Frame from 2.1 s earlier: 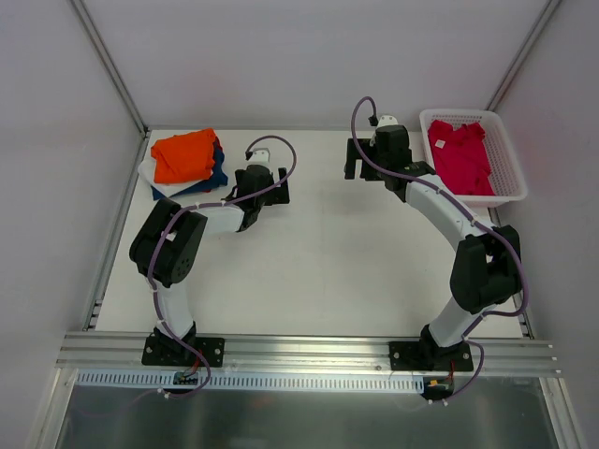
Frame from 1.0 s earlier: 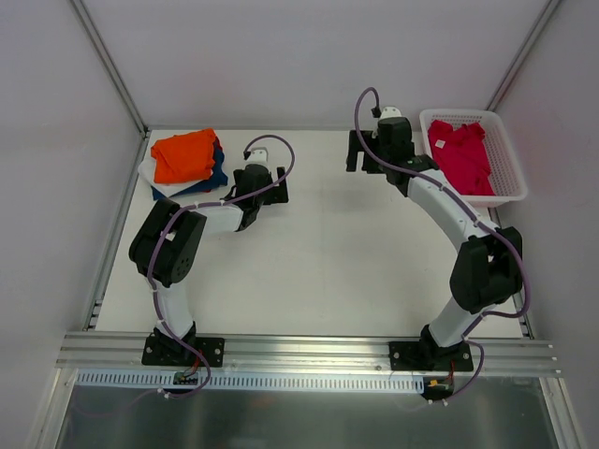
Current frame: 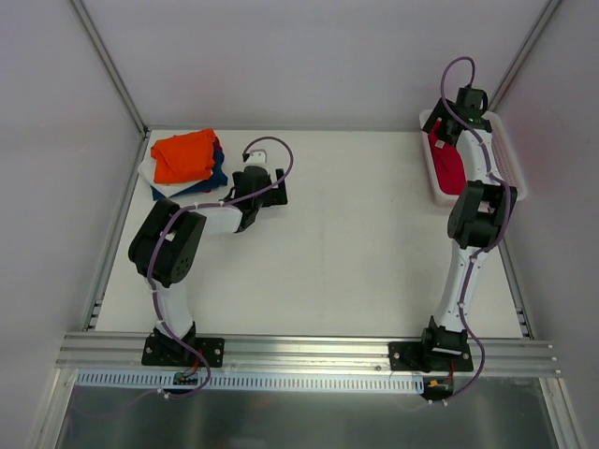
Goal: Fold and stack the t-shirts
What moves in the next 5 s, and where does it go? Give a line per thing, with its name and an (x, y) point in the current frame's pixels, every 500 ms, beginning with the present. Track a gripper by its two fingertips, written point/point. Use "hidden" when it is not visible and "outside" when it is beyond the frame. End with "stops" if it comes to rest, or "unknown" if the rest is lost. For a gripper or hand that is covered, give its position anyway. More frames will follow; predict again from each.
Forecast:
red t-shirt: (461, 159) (461, 159) (461, 159) (461, 159) (460, 159) (460, 162) (450, 136) (431, 147) (393, 187) (330, 201) (311, 238)
robot's right gripper: (428, 130)/(453, 143) (446, 139)/(466, 157) (454, 147)/(473, 162) (449, 157)/(471, 171) (446, 165)/(466, 179) (457, 176)/(457, 176) (458, 119)/(458, 119) (463, 109)/(463, 109) (435, 127)/(435, 127) (341, 141)/(350, 132) (343, 151)/(357, 140)

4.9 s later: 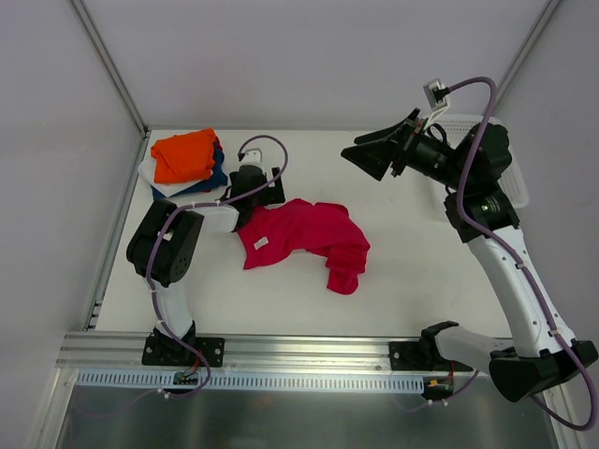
robot's left gripper: (254, 191)/(281, 189) (250, 198)/(278, 193) (236, 212)/(262, 203) (223, 243)/(245, 228) (210, 252)/(230, 234) (196, 250)/(216, 229) (196, 255)/(217, 234) stops
robot's right gripper: (343, 150)/(357, 138) (334, 180)/(355, 179) (328, 211)/(347, 212) (327, 210)/(346, 211) (289, 212)/(307, 208) (256, 224)/(272, 216) (238, 218)/(251, 207) (243, 237)/(254, 227) (245, 240)/(257, 229) (249, 226)/(262, 214) (255, 209)/(269, 197)

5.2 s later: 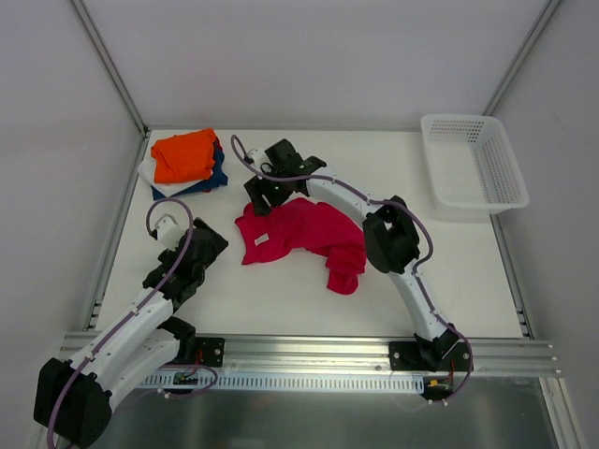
red t-shirt: (310, 236) (310, 236) (310, 236) (310, 236) (310, 236) (310, 236) (309, 236) (309, 235) (315, 218) (334, 207) (359, 212)
robot's right gripper: (257, 214)/(270, 202) (277, 211)/(290, 201) (287, 208)/(288, 207) (303, 193)/(303, 193) (299, 187)/(310, 182) (280, 206)/(295, 197) (275, 218)/(288, 211) (278, 212)/(278, 212) (288, 177)/(288, 177) (367, 137)/(367, 137) (401, 149)/(401, 149)

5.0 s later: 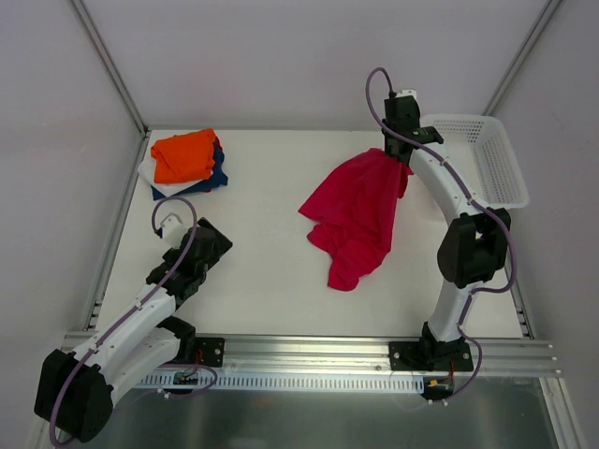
red t-shirt: (358, 211) (367, 215) (373, 216) (375, 217) stops
robot's left gripper: (200, 258)/(223, 237) (201, 257)/(224, 236) (201, 258)/(224, 237) (203, 259)/(226, 238) (203, 258)/(226, 237) (204, 258)/(227, 237) (204, 258)/(227, 237) (204, 258)/(227, 237) (204, 258)/(227, 237) (204, 259)/(227, 238) (211, 261)/(235, 241)
robot's right gripper: (401, 149)/(401, 149) (425, 165)/(425, 165) (432, 146)/(451, 148) (356, 146)/(371, 143) (312, 193)/(324, 188) (313, 204)/(323, 200) (312, 205)/(322, 201) (319, 202)/(330, 199) (321, 201)/(324, 200) (329, 192)/(329, 192) (358, 142)/(358, 142)

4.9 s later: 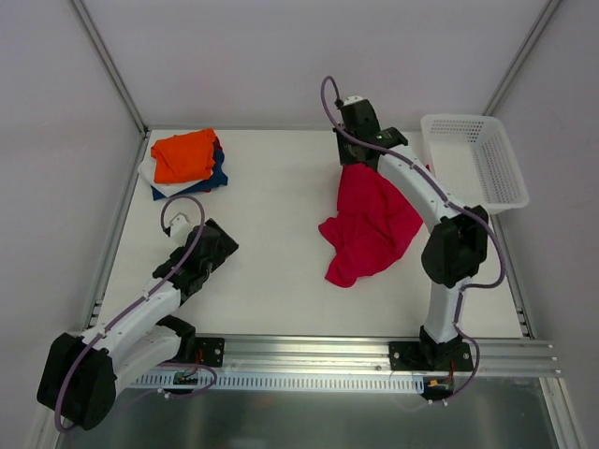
red t-shirt: (377, 218) (382, 219) (386, 218) (387, 218) (387, 218) (387, 218) (387, 218) (385, 217) (370, 208) (355, 201) (358, 217)
robot's left gripper: (207, 260)/(230, 239) (231, 252)/(256, 236) (265, 239)/(288, 228) (309, 258)/(330, 253) (326, 273)/(342, 269) (317, 284)/(328, 281) (327, 279)/(331, 278) (318, 277)/(319, 277) (255, 227)/(256, 227) (208, 172)/(209, 172) (127, 167)/(127, 166)
robot's right gripper: (347, 157)/(347, 157) (395, 124)/(395, 124) (467, 112)/(467, 112) (467, 115)/(467, 115) (466, 116)/(466, 116) (463, 116)/(463, 116) (460, 119)/(460, 119) (457, 122)/(457, 122) (459, 124)/(459, 124) (505, 117)/(505, 117) (577, 151)/(577, 151)

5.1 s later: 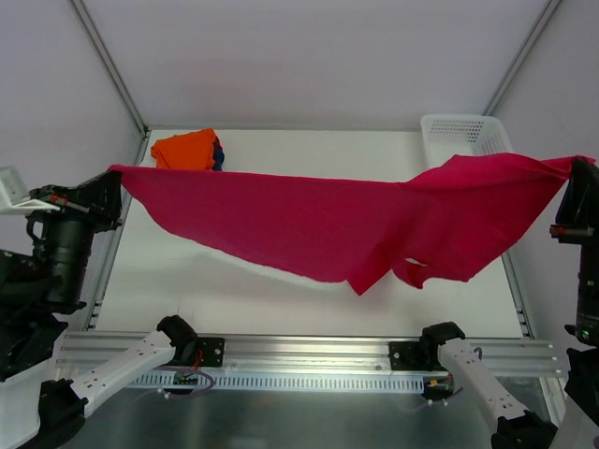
red t-shirt: (358, 219) (336, 265) (310, 285) (302, 280) (300, 276) (301, 273) (301, 268) (301, 261) (301, 253) (302, 248) (302, 248)
robot's left gripper: (114, 168)/(114, 167) (74, 186)/(75, 186) (122, 214)/(123, 214) (163, 217)/(163, 217) (189, 202)/(190, 202) (206, 190)/(206, 190) (208, 172)/(208, 172) (211, 166)/(211, 166) (213, 170)/(214, 170) (211, 175)/(212, 174) (193, 183)/(222, 169)
robot's right gripper: (586, 157)/(586, 157) outside (496, 188)/(496, 188) (442, 187)/(442, 187) (412, 176)/(412, 176) (397, 173)/(397, 173) (390, 158)/(390, 158) (384, 148)/(384, 148) (374, 138)/(374, 138) (372, 133)/(372, 133) (365, 135)/(383, 136)

